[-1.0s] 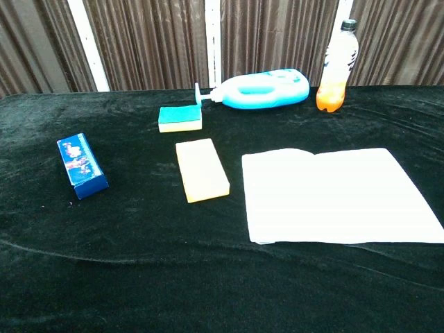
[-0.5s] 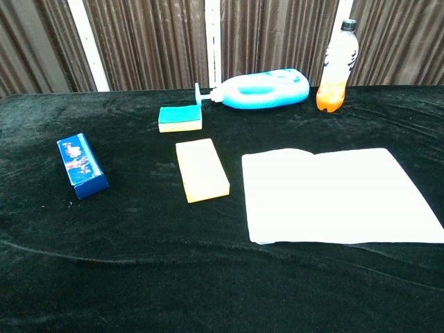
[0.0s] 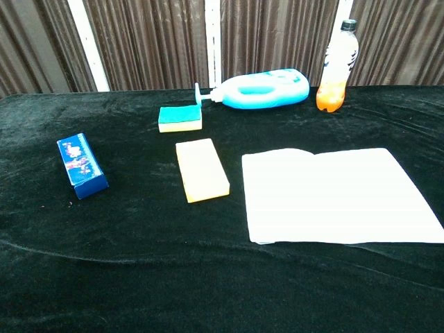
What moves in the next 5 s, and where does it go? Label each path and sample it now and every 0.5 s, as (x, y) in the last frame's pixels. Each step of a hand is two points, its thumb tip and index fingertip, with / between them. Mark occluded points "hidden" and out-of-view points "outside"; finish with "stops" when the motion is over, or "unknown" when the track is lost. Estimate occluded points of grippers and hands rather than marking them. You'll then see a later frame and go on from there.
white notebook: (332, 197) (332, 197) (332, 197) (332, 197) (332, 197) (335, 196) (337, 193) (340, 192) (343, 189) (346, 184) (361, 179)
robot hand: outside (394, 199)/(360, 101) (308, 215)/(295, 135) (282, 234)/(277, 162) (271, 241)/(273, 174) (272, 241)/(276, 177) (279, 239)/(281, 174) (286, 238)/(284, 171) (292, 231)/(289, 165) (294, 212)/(296, 156) (322, 178)/(328, 126)

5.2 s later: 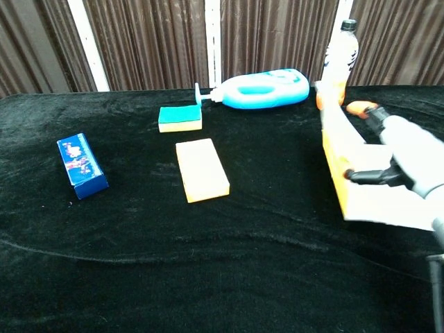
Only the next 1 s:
white notebook: (371, 176) (381, 186) (381, 186)
robot hand: (339, 160)/(348, 108) (394, 164)/(408, 96) (441, 164)/(436, 84)

